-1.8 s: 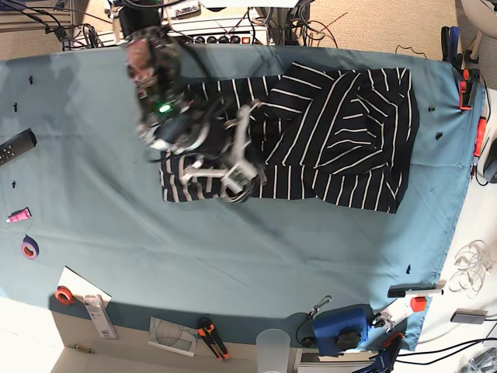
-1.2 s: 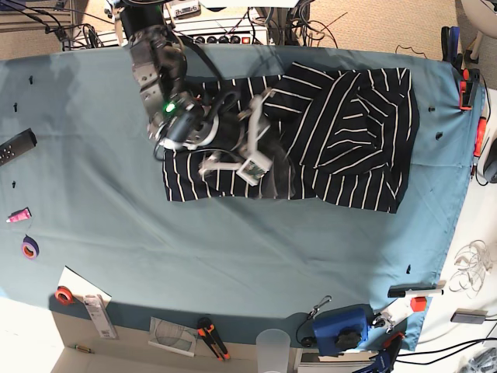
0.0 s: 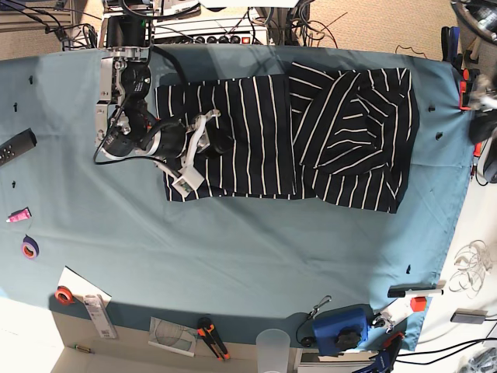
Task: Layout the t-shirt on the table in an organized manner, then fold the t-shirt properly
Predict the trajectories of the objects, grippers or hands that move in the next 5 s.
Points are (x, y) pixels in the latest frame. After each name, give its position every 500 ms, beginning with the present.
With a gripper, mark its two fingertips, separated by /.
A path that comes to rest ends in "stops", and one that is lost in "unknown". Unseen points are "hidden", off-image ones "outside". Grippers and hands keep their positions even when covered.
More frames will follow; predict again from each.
black striped t-shirt: (289, 138) (289, 138) (289, 138) (288, 138) (287, 138) (287, 138) (287, 138) (287, 138) (287, 138) (285, 138) (329, 140)
robot's left gripper: (479, 144)/(470, 147) (423, 152)/(400, 148) (421, 150)/(402, 150) (394, 145)/(378, 144) (365, 148)/(351, 146) (393, 166)/(376, 165) (372, 162)/(359, 166) (366, 154)/(354, 156) (361, 148)/(351, 150) (346, 146)/(344, 146) (399, 152)/(397, 152)
robot's right gripper: (228, 137)/(220, 144) (228, 137)/(220, 145) (228, 137)/(220, 145) (228, 137)/(220, 145) (228, 137)/(220, 144) (228, 137)/(220, 144) (228, 137)/(219, 144) (228, 136)/(219, 143) (228, 136)/(219, 143) (228, 136)/(219, 143) (246, 171)/(238, 179)

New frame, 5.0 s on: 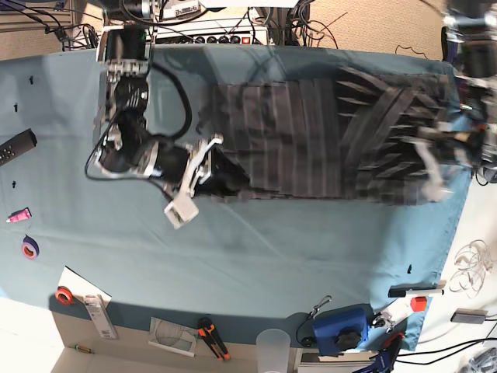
black striped t-shirt: (329, 140) (351, 144) (350, 146) (338, 147) (327, 149) (308, 150) (299, 152) (297, 153) (294, 155) stops
robot's left gripper: (399, 152)/(397, 152) (423, 173)/(420, 172) (407, 177)/(405, 176) (387, 178)/(384, 176) (359, 187)/(356, 185) (293, 174)/(290, 171) (284, 179)/(282, 176) (265, 186)/(246, 173) (281, 235)/(258, 225) (382, 187)/(380, 186) (321, 136)/(320, 135)
robot's right gripper: (246, 171)/(238, 179) (209, 199)/(199, 205) (191, 205)/(181, 209) (188, 203)/(177, 207) (185, 202)/(174, 206) (184, 200)/(173, 204) (184, 200)/(173, 204) (182, 198)/(171, 203) (179, 197)/(168, 202) (179, 201)/(168, 206) (179, 203)/(168, 208)

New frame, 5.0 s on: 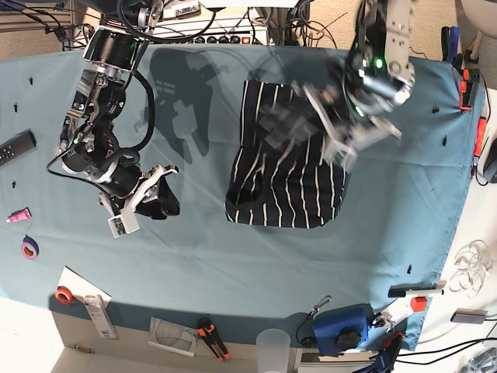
black striped t-shirt: (292, 155) (293, 154) (294, 152) (294, 151) (294, 150) (292, 147) (291, 146) (292, 144) stops
robot's left gripper: (321, 136)/(320, 135) (298, 118)/(296, 118) (288, 126)/(287, 125) (253, 98)/(252, 98) (309, 146)/(308, 146) (299, 119)/(298, 119) (314, 135)/(313, 135) (341, 124)/(340, 124) (330, 105)/(330, 105) (345, 114)/(344, 114) (379, 161)/(378, 161)
robot's right gripper: (179, 203)/(168, 208) (188, 209)/(178, 213) (271, 193)/(263, 203) (287, 192)/(278, 202) (275, 191)/(267, 199) (269, 188)/(260, 196) (287, 214)/(282, 219) (330, 205)/(330, 205) (322, 202)/(322, 202) (322, 217)/(322, 217) (319, 176)/(319, 177)

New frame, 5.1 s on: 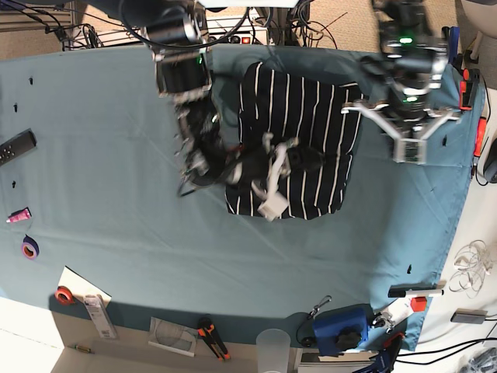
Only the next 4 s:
robot's left gripper: (393, 160)/(392, 160) (427, 152)/(426, 152) (421, 126)/(420, 126) (418, 97)/(417, 97) (415, 43)/(414, 43) outside outside outside (359, 6)/(359, 6)
robot's right gripper: (321, 157)/(321, 157) (326, 148)/(326, 148) (259, 174)/(258, 174) (182, 125)/(182, 126) (174, 38)/(173, 38) outside outside outside (162, 13)/(162, 13)

